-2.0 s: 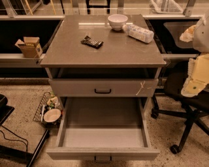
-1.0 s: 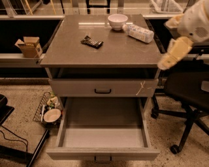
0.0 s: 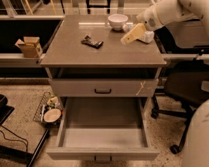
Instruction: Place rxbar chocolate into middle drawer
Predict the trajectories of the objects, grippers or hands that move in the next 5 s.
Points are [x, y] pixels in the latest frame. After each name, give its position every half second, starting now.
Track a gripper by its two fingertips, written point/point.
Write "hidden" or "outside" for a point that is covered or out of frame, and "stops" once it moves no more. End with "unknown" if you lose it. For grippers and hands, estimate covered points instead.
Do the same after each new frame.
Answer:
robot gripper with yellow fingers: [123, 42]/[137, 17] [119, 43]/[134, 20] [108, 46]/[121, 24] [95, 51]/[107, 29] [87, 53]/[99, 31] [87, 52]/[99, 32] [87, 52]/[99, 32] [87, 51]/[97, 33] [87, 49]/[93, 37] [87, 48]/[89, 43] [88, 48]/[89, 43]

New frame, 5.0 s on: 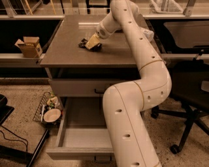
black rxbar chocolate bar: [90, 45] [95, 43] [103, 41] [113, 45] [124, 50] [128, 63] [133, 76] [131, 89] [129, 92] [121, 106] [113, 120]
robot gripper with yellow fingers: [88, 48]/[89, 43] [93, 45]/[95, 41] [101, 43]/[102, 39] [111, 47]/[112, 43] [121, 52]/[122, 48] [126, 66]/[126, 60] [132, 79]/[130, 73] [129, 92]/[128, 86] [127, 96]/[127, 89] [119, 109]/[119, 103] [111, 123]/[112, 118]

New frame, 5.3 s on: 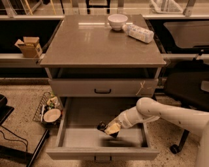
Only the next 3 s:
black rxbar chocolate bar: [108, 129] [108, 131] [108, 132] [108, 132] [107, 136] stops
robot gripper with yellow fingers: [106, 132]/[107, 127] [106, 134]/[107, 129] [106, 135]/[106, 130] [106, 134]/[107, 129] [104, 138]/[113, 121] [105, 139]/[115, 120] [107, 143]/[121, 117]

